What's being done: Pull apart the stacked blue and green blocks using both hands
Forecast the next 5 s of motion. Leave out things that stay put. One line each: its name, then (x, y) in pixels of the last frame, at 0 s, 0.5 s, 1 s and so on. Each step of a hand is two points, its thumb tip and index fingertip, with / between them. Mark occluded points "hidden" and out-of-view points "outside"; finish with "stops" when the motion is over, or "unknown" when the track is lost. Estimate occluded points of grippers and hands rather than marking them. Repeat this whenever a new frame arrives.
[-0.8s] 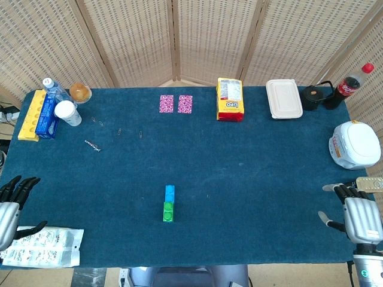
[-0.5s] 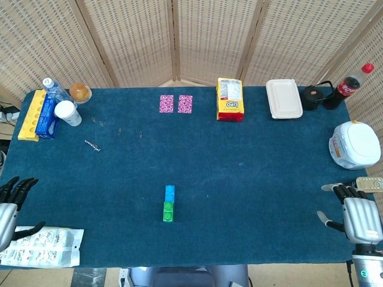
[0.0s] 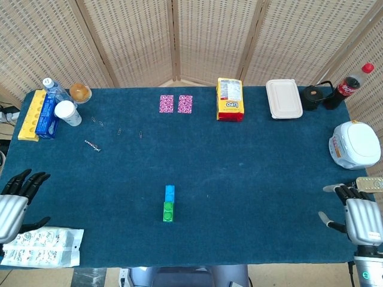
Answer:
long blue block: (169, 203) (169, 203) (169, 203) (169, 203) (169, 204) (170, 203) (174, 190) (179, 175) (186, 162) (207, 160) (226, 170)
small green block: (168, 212) (168, 212) (168, 212) (168, 212) (168, 212) (169, 211) (177, 197) (187, 179) (197, 166) (218, 163) (236, 173)
left robot hand: (50, 218)/(50, 175) (78, 204)/(98, 172) (127, 195)/(143, 176) (162, 191)/(177, 182) (169, 195)/(186, 188) (166, 196)/(183, 188) (167, 185)/(183, 176) (173, 176)/(191, 163) (180, 167)/(199, 148) (200, 168)/(212, 151) (220, 179)/(229, 163)
right robot hand: (319, 212)/(323, 189) (322, 214)/(326, 191) (329, 215)/(333, 191) (337, 216)/(343, 193) (346, 218)/(352, 194) (347, 217)/(354, 194) (332, 214)/(337, 190) (303, 208)/(303, 185) (281, 204)/(279, 179) (263, 202)/(262, 169) (248, 194)/(250, 160)

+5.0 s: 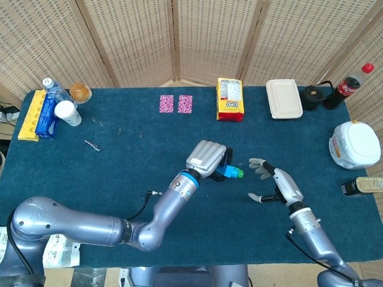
long blue block: (226, 170) (232, 167) (233, 169) (234, 170) (235, 171) (234, 170) (222, 168) (192, 165) (185, 176) (199, 192) (203, 196)
small green block: (236, 173) (241, 169) (241, 170) (242, 172) (244, 171) (246, 170) (252, 172) (258, 187) stops
left robot hand: (220, 179)/(229, 163) (227, 176)/(233, 160) (228, 178)/(234, 161) (230, 180)/(236, 163) (230, 181)/(236, 164) (230, 181)/(235, 164) (218, 177)/(223, 161) (188, 174)/(193, 158) (181, 184)/(188, 170) (181, 187)/(198, 154) (141, 191)/(156, 151)
right robot hand: (248, 194)/(250, 160) (241, 191)/(241, 161) (239, 186)/(240, 159) (238, 181)/(239, 157) (241, 179)/(241, 160) (242, 178)/(244, 163) (249, 177)/(254, 166) (255, 192)/(254, 176) (263, 188)/(261, 165) (269, 184)/(269, 160) (278, 182)/(279, 158)

